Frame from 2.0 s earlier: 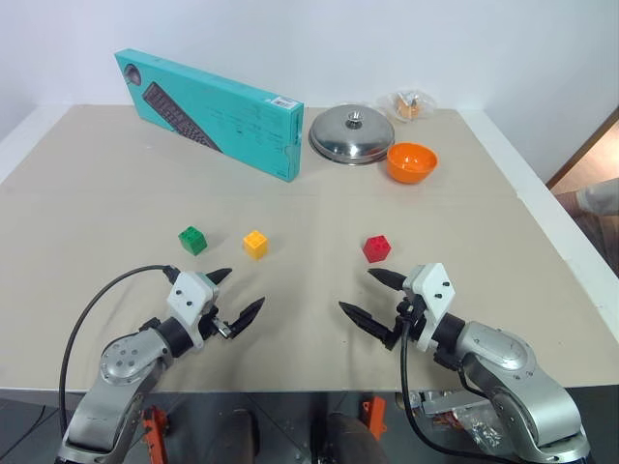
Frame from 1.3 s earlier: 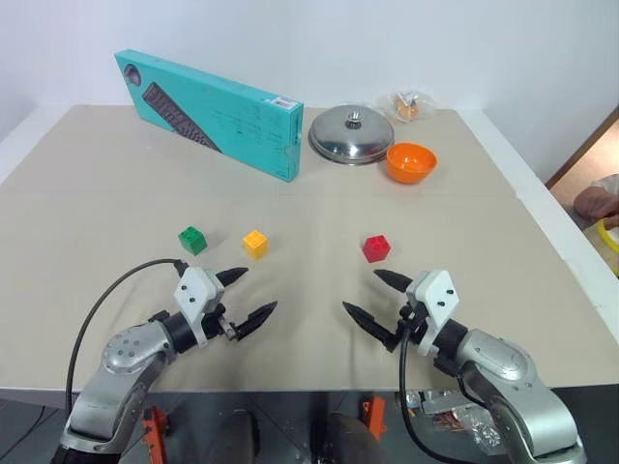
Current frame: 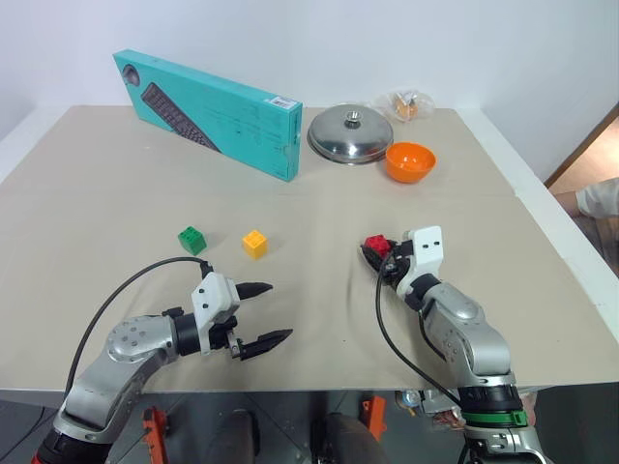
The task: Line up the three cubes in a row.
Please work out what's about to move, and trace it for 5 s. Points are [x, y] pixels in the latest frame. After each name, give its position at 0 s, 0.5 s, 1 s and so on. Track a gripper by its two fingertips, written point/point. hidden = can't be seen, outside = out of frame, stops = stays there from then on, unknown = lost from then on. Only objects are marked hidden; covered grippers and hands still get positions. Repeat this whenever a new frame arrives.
red cube: [377, 247] [345, 248] [321, 275] [318, 277] [315, 283] stops
green cube: [192, 241] [192, 241] [192, 241] [192, 241] [192, 241] [192, 241] [192, 241] [190, 241] [191, 244] [218, 263] [260, 281]
left gripper: [274, 286]/[293, 330] [273, 292]/[292, 335] [257, 289]/[278, 329] [251, 288]/[274, 325] [251, 285]/[276, 324] [233, 276]/[260, 309] [152, 235]/[190, 250] [171, 231]/[196, 248] [186, 241]/[201, 253] [216, 259]/[226, 277] [258, 274]/[265, 293]
right gripper: [383, 240]/[361, 245] [348, 237]/[333, 251] [319, 259]/[313, 282] [316, 261]/[311, 285] [312, 269]/[308, 292] [311, 255]/[307, 296] [321, 222]/[306, 266] [325, 221]/[308, 265] [327, 226]/[312, 272] [325, 247]/[318, 297] [327, 247]/[319, 298]

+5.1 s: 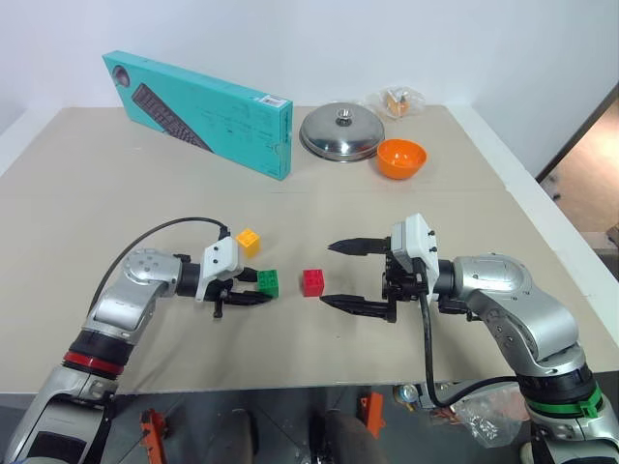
yellow cube: [252, 244] [252, 244] [252, 244] [252, 244] [252, 244] [249, 242] [229, 250] [208, 272] [213, 291] [214, 294] [212, 297]
left gripper: [266, 276]/[273, 297] [263, 277]/[269, 299] [259, 265]/[265, 297] [250, 236]/[262, 270] [241, 220]/[267, 244] [241, 232]/[264, 247] [233, 245]/[247, 256] [222, 266]/[227, 283] [228, 285]/[230, 304] [230, 286]/[232, 309] [230, 277]/[230, 319]

